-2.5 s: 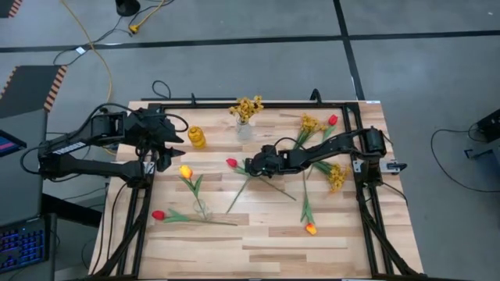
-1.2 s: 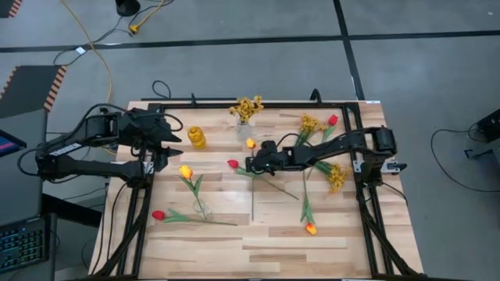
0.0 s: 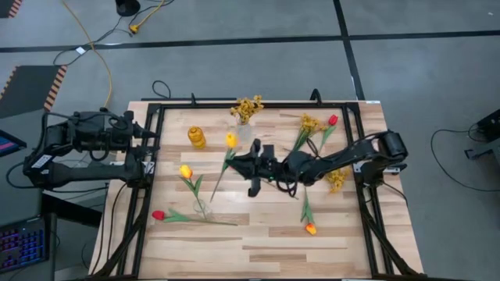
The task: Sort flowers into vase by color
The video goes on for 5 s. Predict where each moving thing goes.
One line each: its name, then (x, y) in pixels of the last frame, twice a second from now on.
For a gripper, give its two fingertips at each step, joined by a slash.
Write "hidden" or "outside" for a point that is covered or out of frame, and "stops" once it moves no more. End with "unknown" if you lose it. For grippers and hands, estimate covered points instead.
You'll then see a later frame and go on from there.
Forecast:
yellow tulip: (223, 163) (212, 175) (209, 178) (207, 180) (200, 186) (201, 190) stops
robot's left gripper: (160, 137)/(161, 147) (160, 137)/(161, 148) (160, 137)/(161, 148) (160, 137)/(161, 148) (160, 137)/(161, 148) (160, 137)/(161, 147) (160, 138)/(161, 149) (160, 147)/(159, 157) (155, 161)/(157, 166) (156, 175)/(164, 172) (150, 192)/(161, 191)
robot's right gripper: (225, 162)/(225, 160) (212, 173)/(212, 170) (211, 178)/(211, 175) (209, 178)/(209, 176) (201, 184)/(201, 182) (201, 186)/(201, 183) (201, 191)/(202, 179) (206, 188)/(207, 175) (220, 184)/(221, 172) (236, 176)/(237, 164) (244, 175)/(244, 163)

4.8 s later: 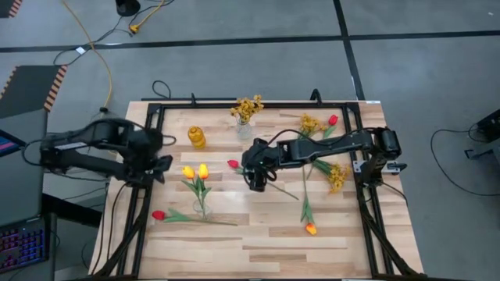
robot's left gripper: (153, 185)/(163, 184) (151, 201)/(163, 199) (156, 213)/(168, 211) (164, 228)/(176, 228) (180, 235)/(190, 235) (179, 229)/(189, 227) (186, 223)/(195, 221) (173, 219)/(184, 217) (174, 219)/(184, 219) (177, 221)/(187, 222) (170, 228)/(181, 226)

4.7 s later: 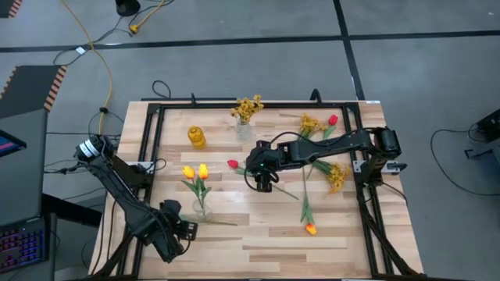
robot's left gripper: (176, 227)/(186, 229) (168, 228)/(179, 224) (169, 229)/(178, 222) (173, 225)/(181, 218) (174, 219)/(182, 212) (175, 219)/(183, 213) (176, 220)/(184, 213) (177, 220)/(185, 213) (178, 221)/(186, 215) (176, 224)/(184, 217) (176, 225)/(184, 218)

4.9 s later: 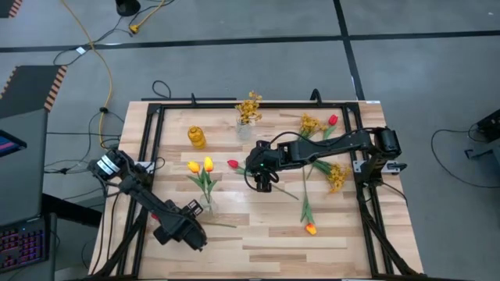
red tulip: (187, 219) (187, 219) (187, 229) (183, 225) (179, 220) (183, 210) (183, 190) (176, 164) (167, 136) (164, 128) (169, 132)
robot's left gripper: (176, 225)/(184, 218) (176, 224)/(184, 218) (182, 224)/(182, 224) (183, 225)/(183, 225) (174, 212)/(174, 212) (182, 203)/(182, 203) (184, 185)/(184, 185) (178, 156)/(178, 156) (170, 132)/(170, 132) (167, 127)/(167, 127) (175, 134)/(175, 134)

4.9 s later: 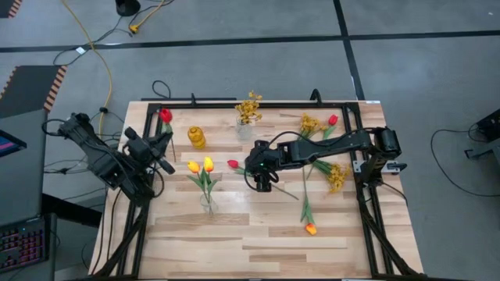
red tulip: (169, 132) (171, 133) (178, 121) (182, 114) (186, 109) (189, 108) (191, 111) (193, 117) (193, 120) (195, 116) (195, 115)
robot's left gripper: (172, 132)/(172, 132) (174, 132)/(174, 132) (186, 125)/(186, 125) (178, 111)/(178, 111) (189, 110)/(189, 110) (191, 107)/(191, 107) (193, 110)/(193, 110) (194, 114)/(194, 114) (194, 118)/(195, 119) (192, 115)/(196, 120) (188, 112)/(195, 120)

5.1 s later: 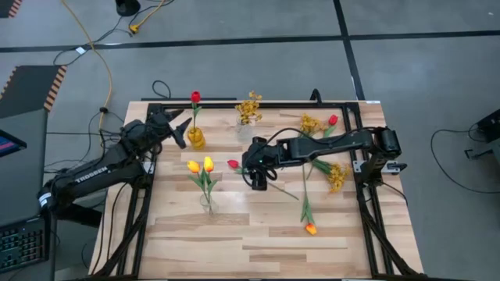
red tulip: (258, 177) (258, 177) (258, 177) (258, 177) (260, 174) (258, 171) (255, 162) (244, 148) (219, 133) (201, 118) (198, 105)
robot's left gripper: (185, 110)/(192, 118) (178, 110)/(185, 118) (179, 112)/(186, 120) (179, 112)/(186, 120) (179, 112)/(186, 120) (177, 109)/(184, 118) (174, 107)/(181, 116) (168, 108)/(175, 117) (168, 112)/(175, 122) stops
robot's right gripper: (245, 173)/(245, 162) (246, 176)/(248, 166) (247, 176)/(249, 167) (248, 179)/(251, 170) (250, 172)/(251, 171) (247, 169)/(247, 168) (243, 162)/(243, 161) (234, 145)/(235, 145) (208, 129)/(209, 128) (193, 114)/(193, 114) (198, 104)/(198, 104)

